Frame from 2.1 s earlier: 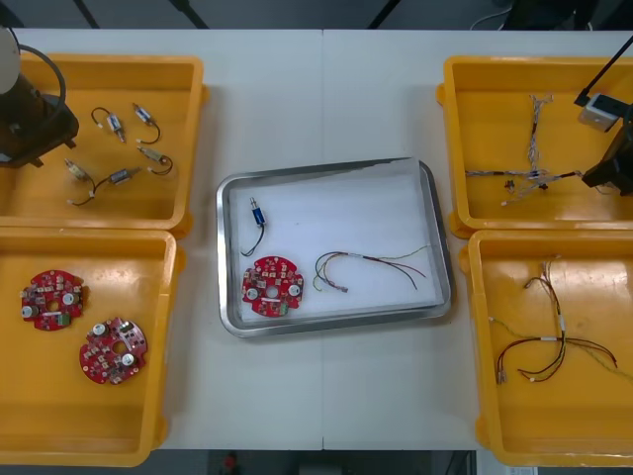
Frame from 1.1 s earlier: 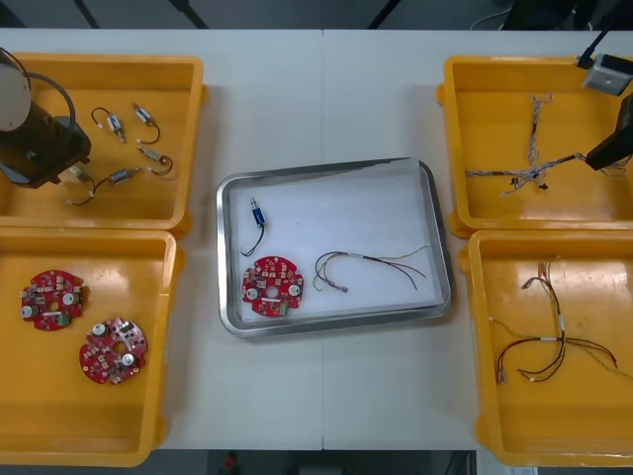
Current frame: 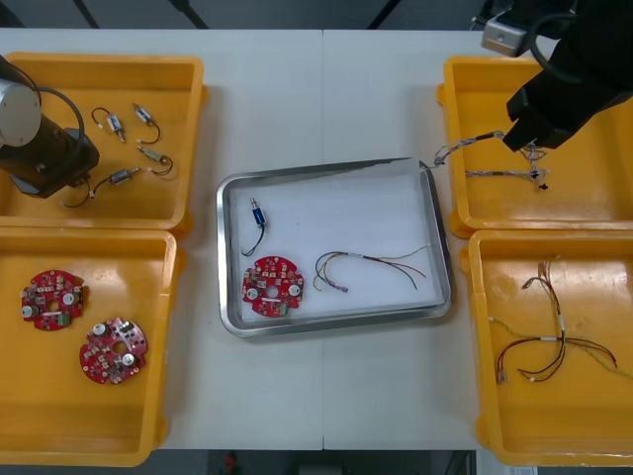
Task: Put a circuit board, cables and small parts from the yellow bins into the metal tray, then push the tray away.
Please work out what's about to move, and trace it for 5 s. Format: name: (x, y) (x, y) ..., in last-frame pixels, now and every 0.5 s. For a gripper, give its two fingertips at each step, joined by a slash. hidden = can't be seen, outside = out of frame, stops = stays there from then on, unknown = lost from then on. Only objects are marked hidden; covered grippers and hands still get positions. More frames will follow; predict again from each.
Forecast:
white twisted cable: (481, 142) (408, 160) (393, 179) (378, 198) (374, 225) stops
small brass-coloured motor with wire: (77, 180) (75, 180) (46, 161) (17, 142) (14, 134) (22, 134) (25, 134) (26, 134) (26, 134) (26, 133) (38, 132)
left gripper: (72, 185)/(85, 178) (71, 186)/(81, 179) (43, 166)/(53, 161) (15, 146)/(25, 142) (12, 138)/(23, 134) (19, 138)/(31, 134) (22, 138)/(34, 133) (23, 138)/(35, 133) (23, 138)/(35, 133) (23, 137)/(35, 132) (35, 135)/(47, 130)
right gripper: (503, 141)/(513, 150) (412, 155)/(421, 163) (397, 174)/(406, 181) (382, 192)/(390, 199) (378, 200)/(394, 218) (398, 200)/(415, 215) (458, 185)/(475, 193) (522, 165)/(539, 171) (573, 186)/(590, 192) (608, 220)/(624, 227) (620, 244)/(631, 252)

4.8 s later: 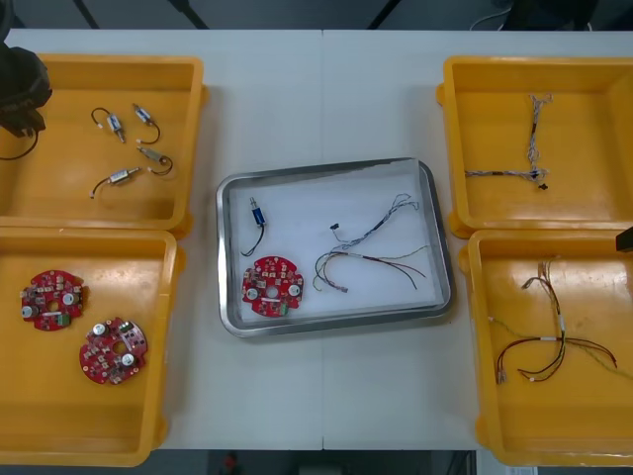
small brass-coloured motor with wire: (26, 132) (55, 132) (130, 153) (205, 177) (280, 200) (284, 211) (287, 221) stops
left gripper: (23, 136)/(35, 131) (54, 135)/(66, 130) (127, 154)/(139, 150) (200, 176)/(211, 171) (272, 198)/(283, 192) (275, 209)/(286, 202) (278, 220)/(289, 213) (274, 223)/(295, 210) (267, 224)/(301, 205) (209, 193)/(251, 175) (106, 173)/(155, 159)
right gripper: (617, 242)/(631, 250) (624, 246)/(631, 254) (624, 248)/(631, 256) (623, 249)/(631, 257) (622, 249)/(631, 257) (622, 249)/(631, 257) (622, 249)/(631, 257) (622, 249)/(631, 257) (622, 249)/(631, 257) (621, 248)/(631, 256) (577, 244)/(595, 252)

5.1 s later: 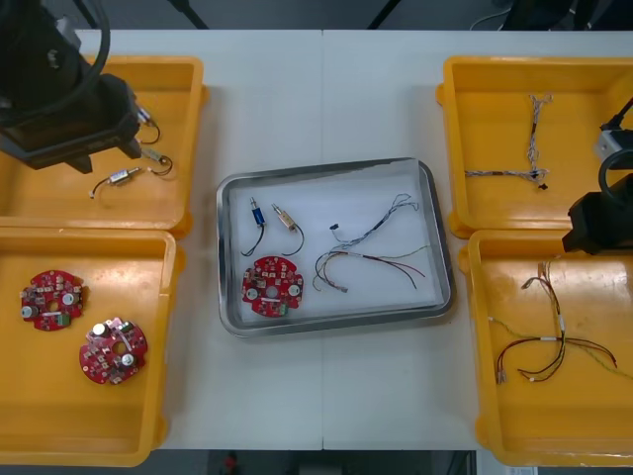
white twisted cable: (374, 225) (374, 225) (374, 225) (374, 225) (374, 225) (374, 225) (374, 225) (376, 226) (379, 220) (379, 196) (379, 170)
small brass-coloured motor with wire: (288, 225) (288, 225) (288, 225) (288, 225) (288, 225) (288, 225) (288, 225) (289, 225) (293, 214) (295, 188) (296, 159)
metal tray: (334, 246) (334, 246) (334, 246) (334, 246) (334, 246) (334, 246) (334, 247) (335, 248) (336, 239) (335, 211) (334, 182)
round red circuit board: (272, 286) (272, 286) (272, 286) (272, 286) (272, 286) (272, 286) (272, 287) (273, 286) (274, 274) (273, 244) (273, 212)
small blue motor with wire: (257, 223) (257, 223) (257, 223) (257, 223) (257, 223) (257, 223) (257, 223) (259, 223) (263, 211) (265, 183) (268, 154)
red, black and yellow cable: (366, 266) (366, 266) (366, 266) (366, 266) (366, 266) (366, 266) (366, 267) (366, 268) (368, 260) (366, 233) (364, 205)
left gripper: (87, 171)/(136, 156) (5, 216)/(57, 205) (2, 236)/(30, 227) (0, 248)/(13, 241) (0, 252)/(15, 246) (0, 259)/(18, 253) stops
right gripper: (564, 243)/(584, 250) (525, 257)/(544, 265) (463, 283)/(481, 296) (408, 304)/(422, 321) (369, 314)/(377, 336) (348, 317)/(352, 343) (340, 320)/(341, 341) (336, 323)/(337, 334) (334, 313)/(334, 323) (325, 281)/(326, 291) (317, 248)/(317, 258)

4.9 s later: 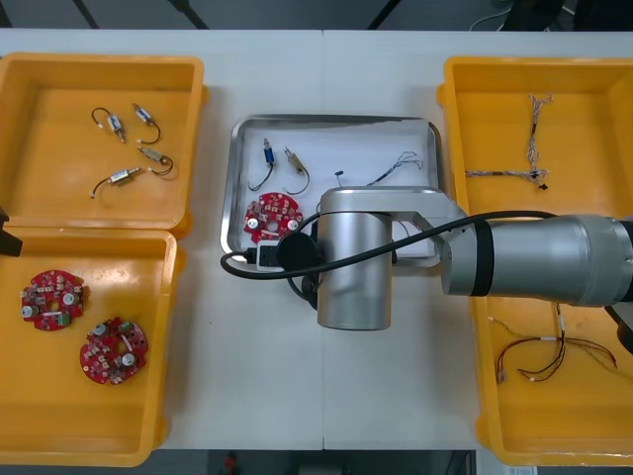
white twisted cable: (379, 176) (379, 147) (373, 123) (369, 102) (370, 85) (369, 77) stops
small brass-coloured motor with wire: (296, 166) (298, 132) (293, 113) (289, 97) (292, 81) (292, 70) stops
metal tray: (334, 189) (332, 155) (328, 135) (326, 117) (328, 99) (326, 88) stops
round red circuit board: (273, 220) (272, 181) (270, 161) (268, 144) (271, 125) (269, 114) stops
small blue motor with wire: (267, 161) (270, 125) (266, 107) (262, 93) (265, 76) (265, 65) stops
red, black and yellow cable: (365, 212) (363, 179) (359, 155) (356, 135) (357, 117) (355, 108) stops
right gripper: (318, 255)/(318, 265) (314, 218)/(313, 228) (314, 195)/(313, 205) (316, 175)/(316, 185) (322, 156)/(320, 166) (323, 144)/(321, 156) (319, 141)/(316, 159) (315, 139)/(310, 165) (353, 138)/(352, 160) (422, 149)/(428, 172) (491, 170)/(499, 188)

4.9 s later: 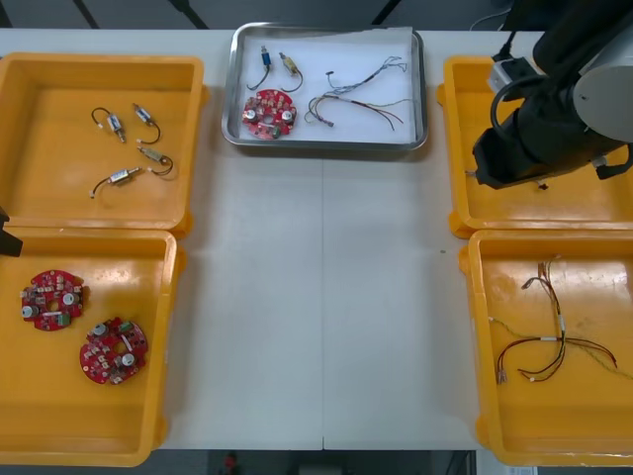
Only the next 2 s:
right gripper: (478, 165)/(486, 184) (544, 188)/(551, 203) (585, 215)/(592, 228) (592, 242)/(600, 254) (594, 251)/(602, 264)

